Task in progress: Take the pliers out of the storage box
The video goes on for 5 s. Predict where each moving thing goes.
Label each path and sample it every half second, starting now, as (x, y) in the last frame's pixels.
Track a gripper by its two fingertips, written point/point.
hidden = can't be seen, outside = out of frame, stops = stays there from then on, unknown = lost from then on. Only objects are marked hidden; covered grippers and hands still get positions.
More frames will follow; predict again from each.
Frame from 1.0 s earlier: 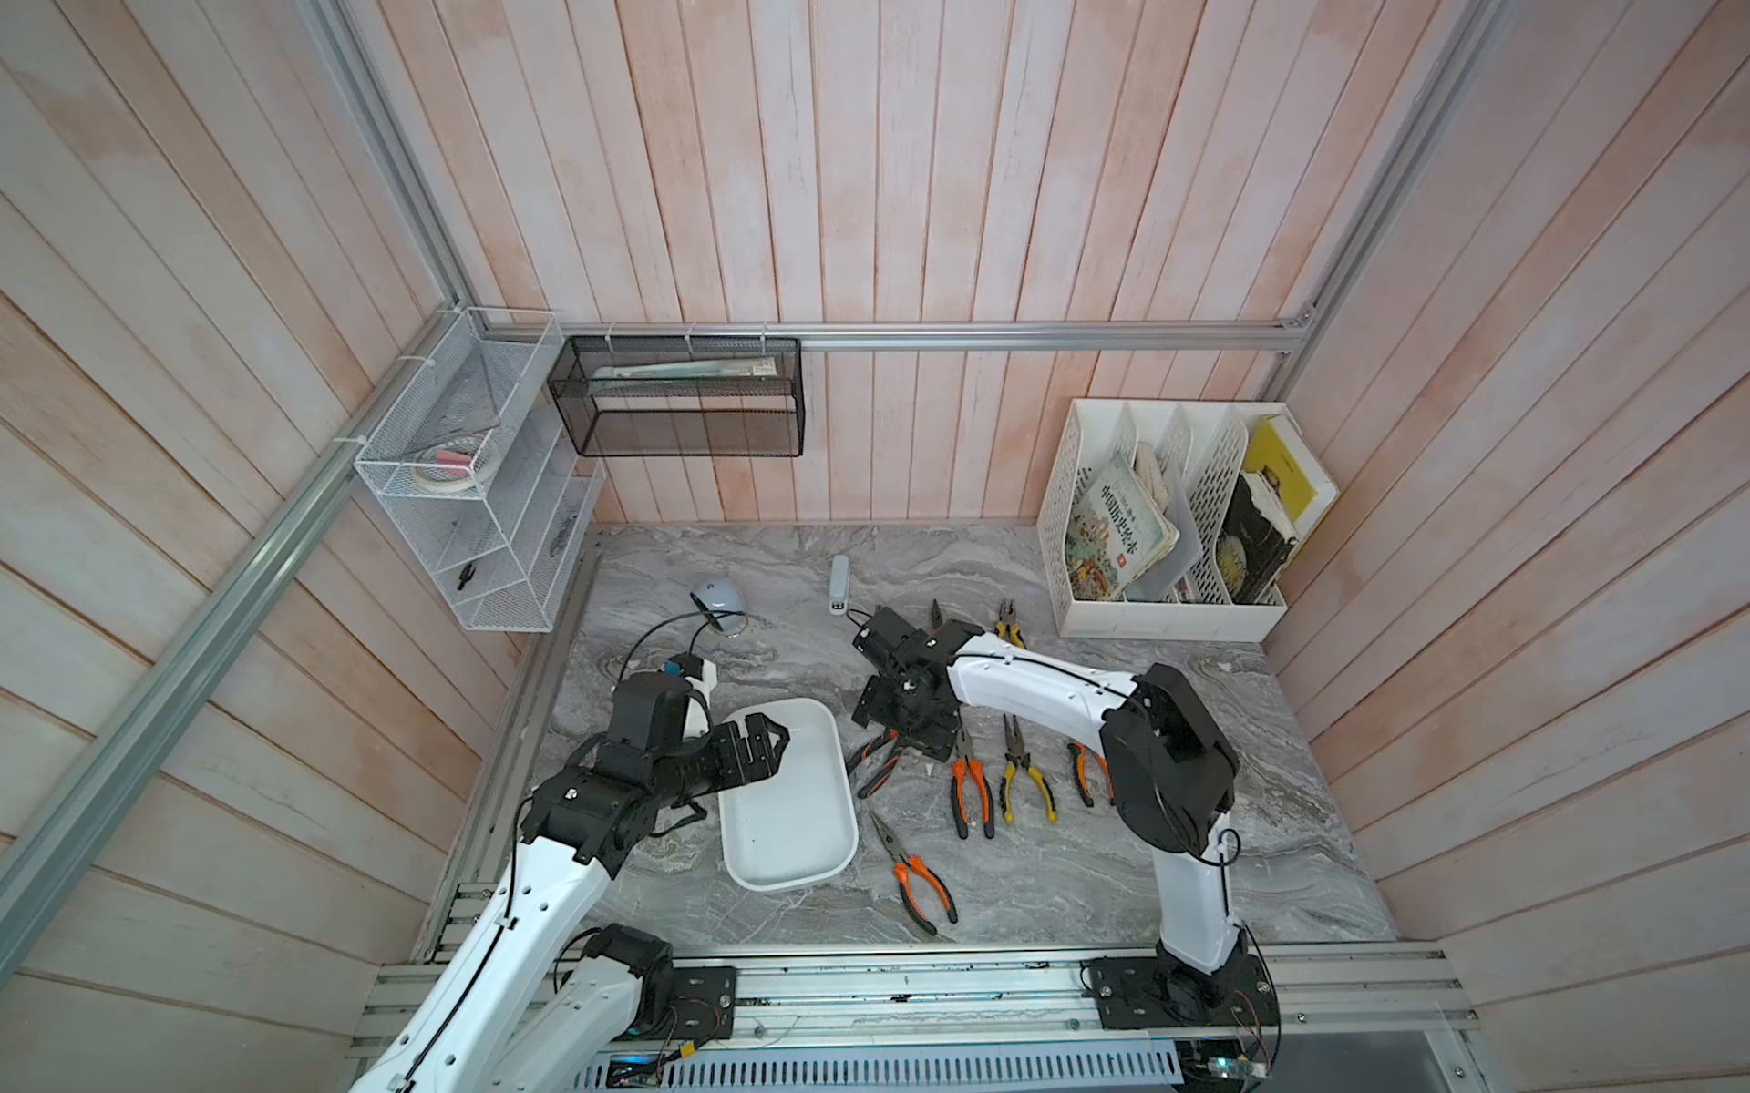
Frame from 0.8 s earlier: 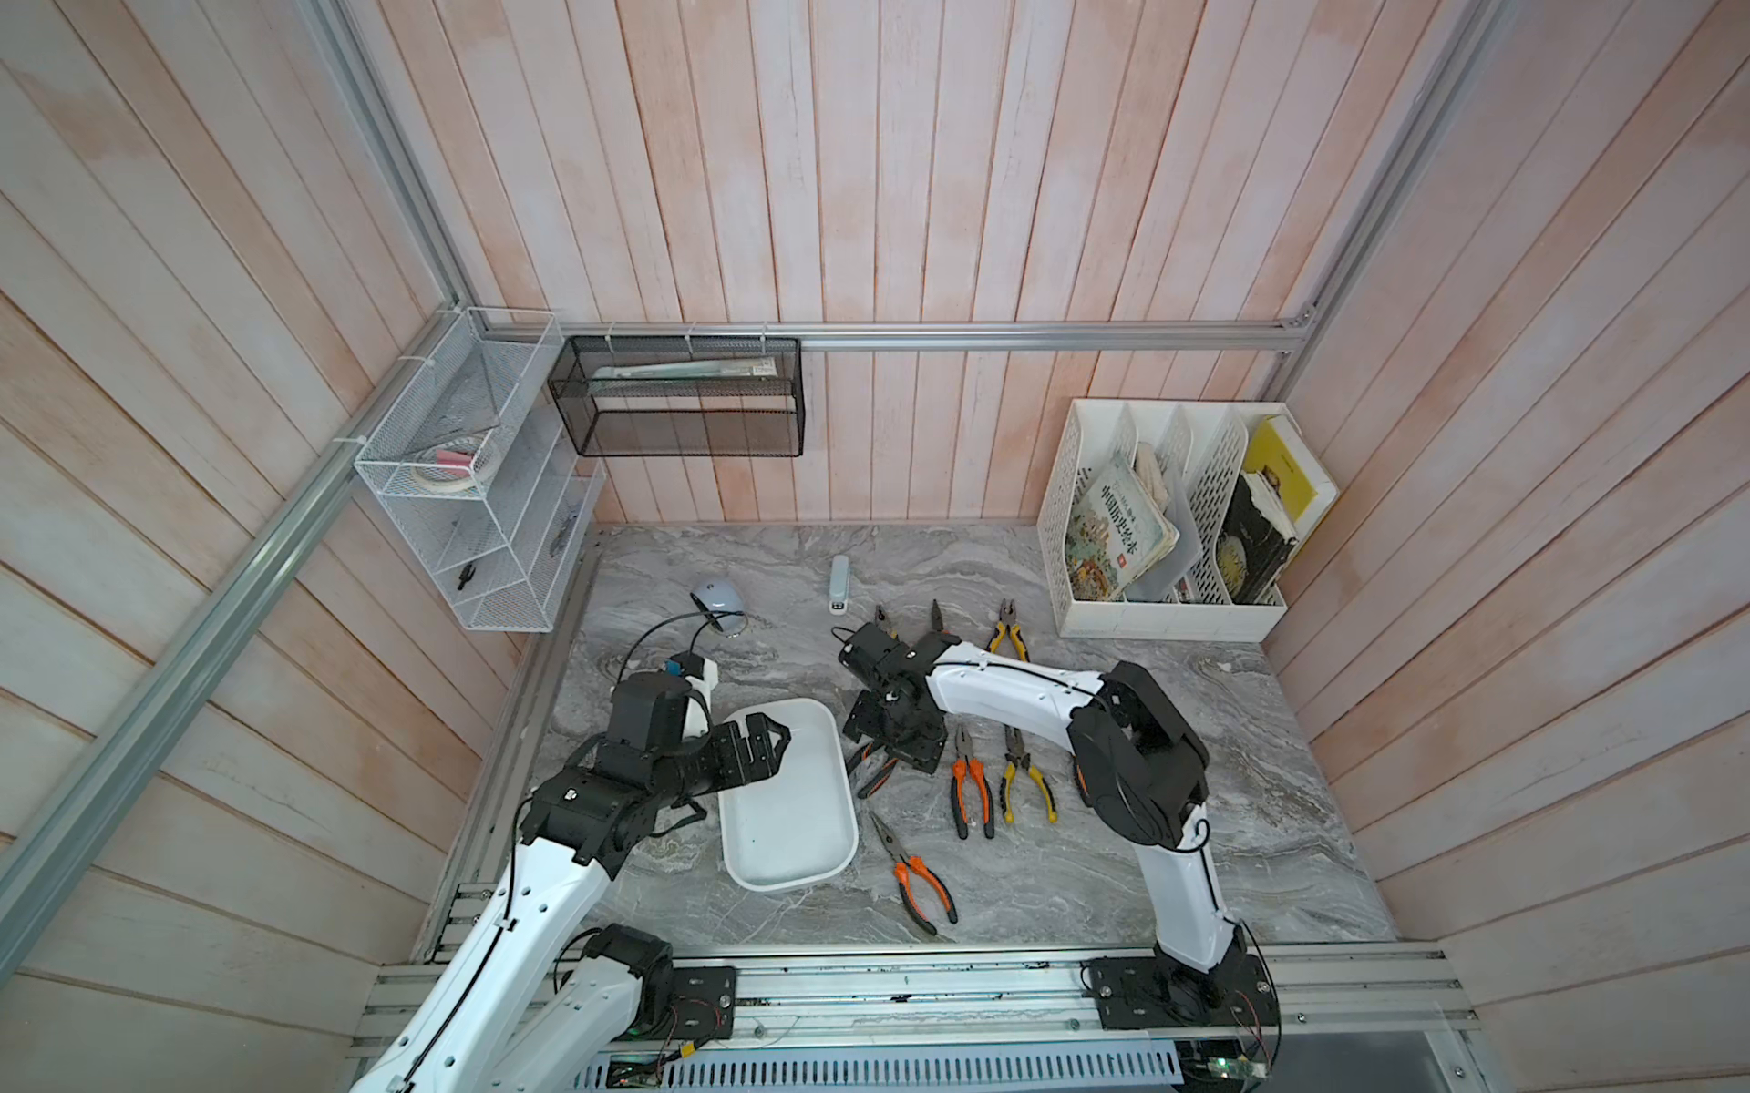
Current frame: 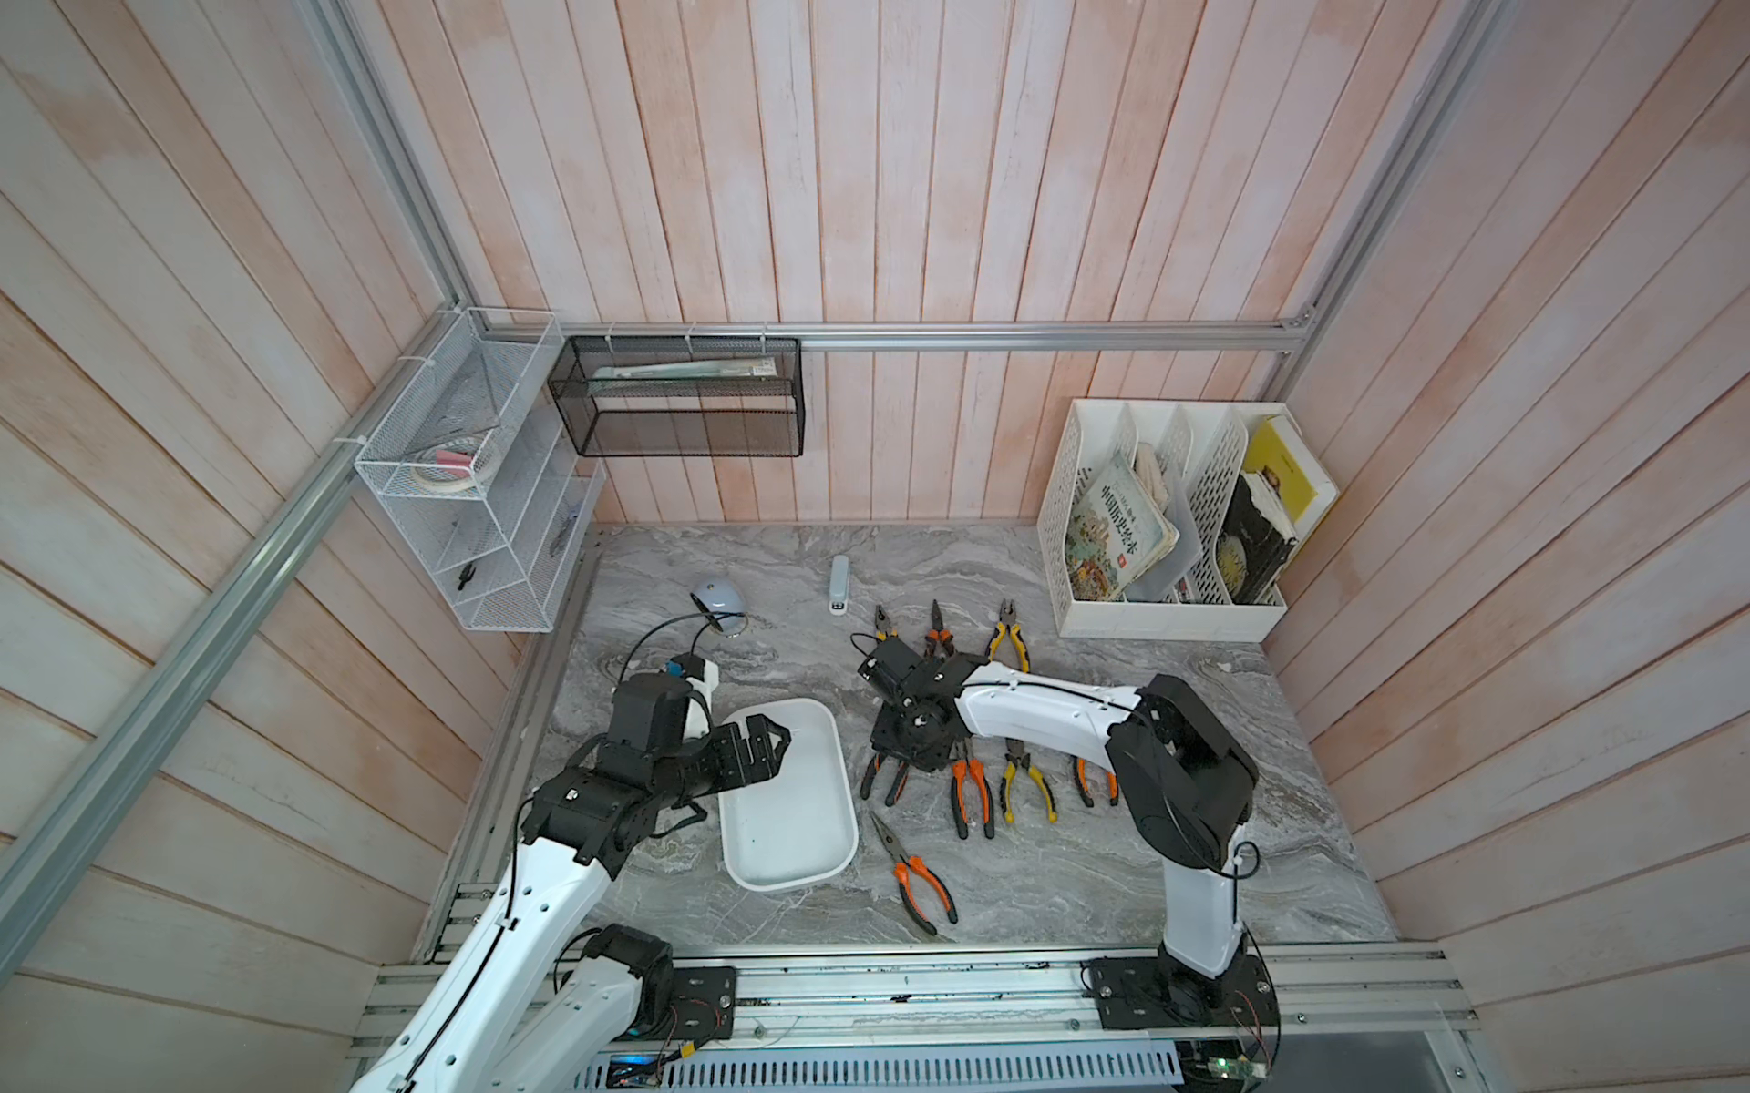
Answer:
robot's right gripper: (885, 749)/(911, 759) (896, 762)/(911, 763) (909, 756)/(952, 761) (865, 730)/(916, 743) (869, 753)/(923, 762) (876, 768)/(923, 772) (888, 773)/(924, 772) (890, 766)/(938, 761) (867, 834)/(921, 828) (883, 875)/(938, 868) (905, 896)/(944, 893)

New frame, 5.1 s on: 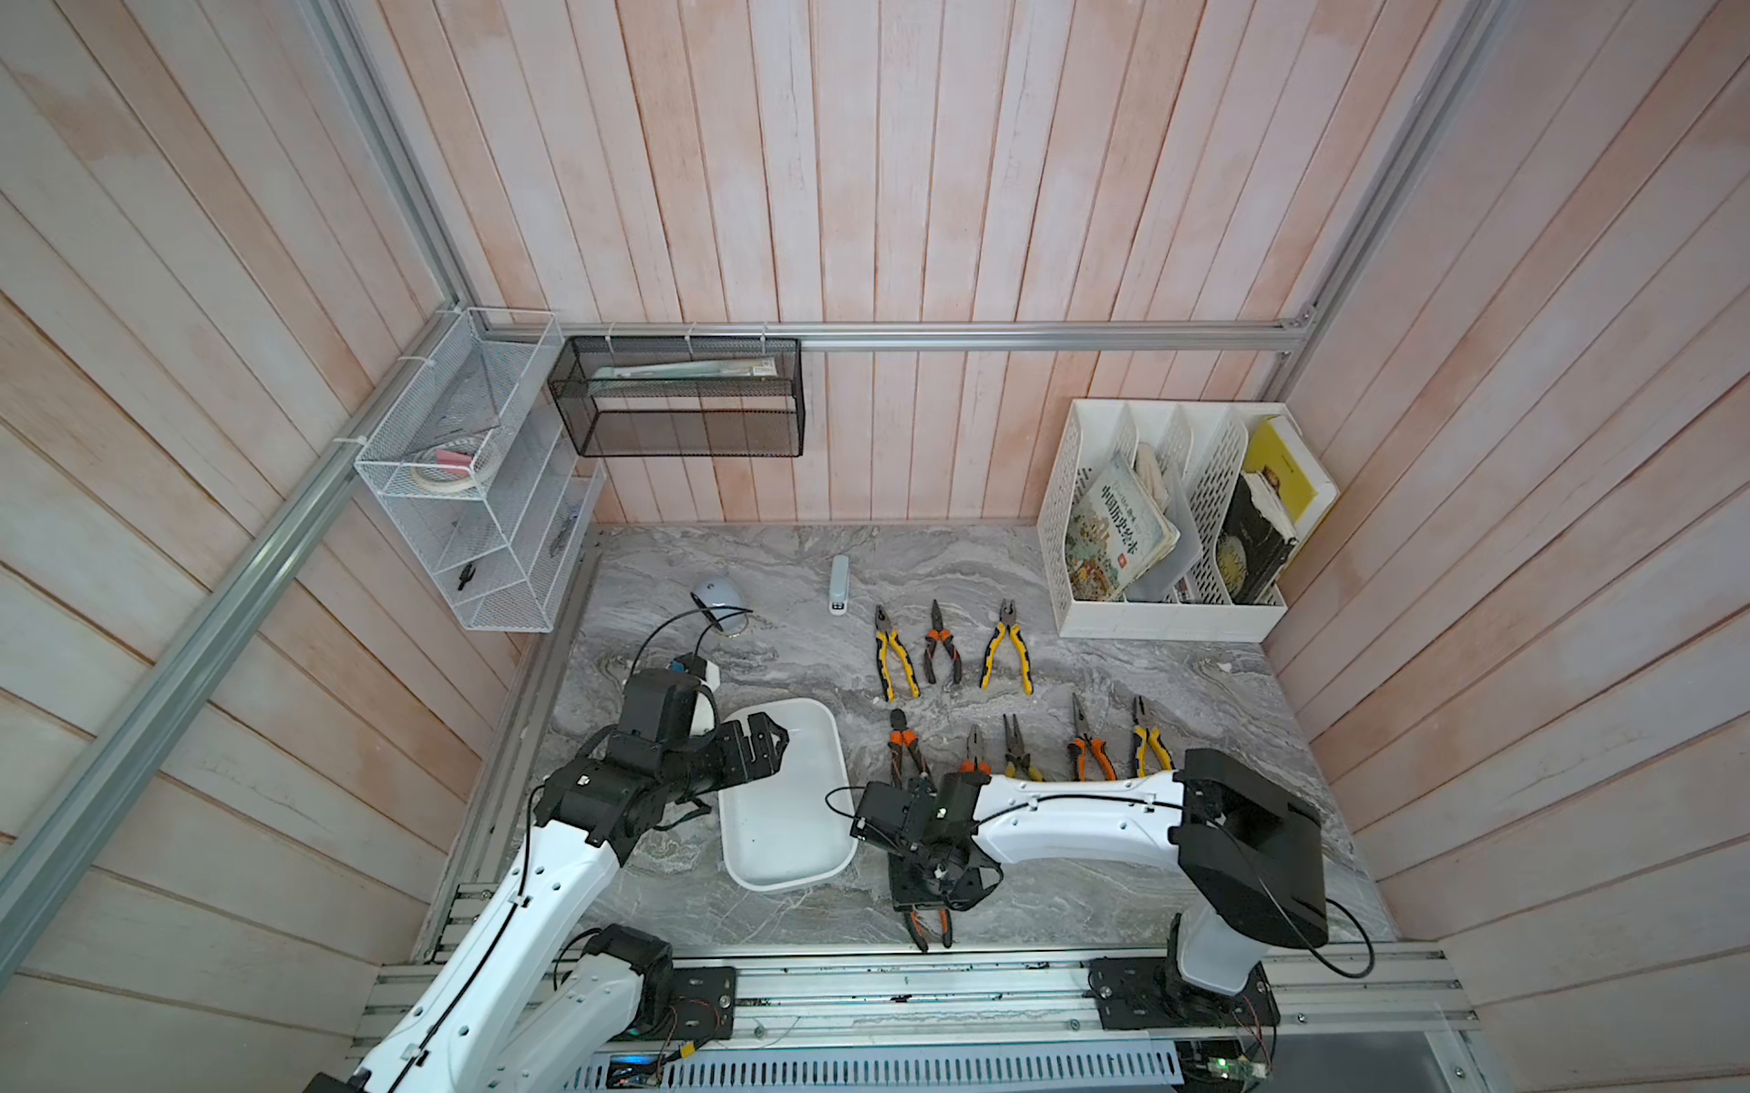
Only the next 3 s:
robot's left gripper: (723, 755)/(786, 737) (723, 753)/(786, 736) (723, 753)/(786, 736) (723, 754)/(786, 736) (723, 754)/(786, 736) (675, 714)/(743, 698) (629, 661)/(700, 639)
robot's right gripper: (904, 899)/(941, 897) (900, 907)/(939, 908) (909, 897)/(947, 901) (911, 882)/(949, 886) (897, 857)/(951, 861) (1007, 682)/(1077, 697) (1155, 647)/(1236, 665)

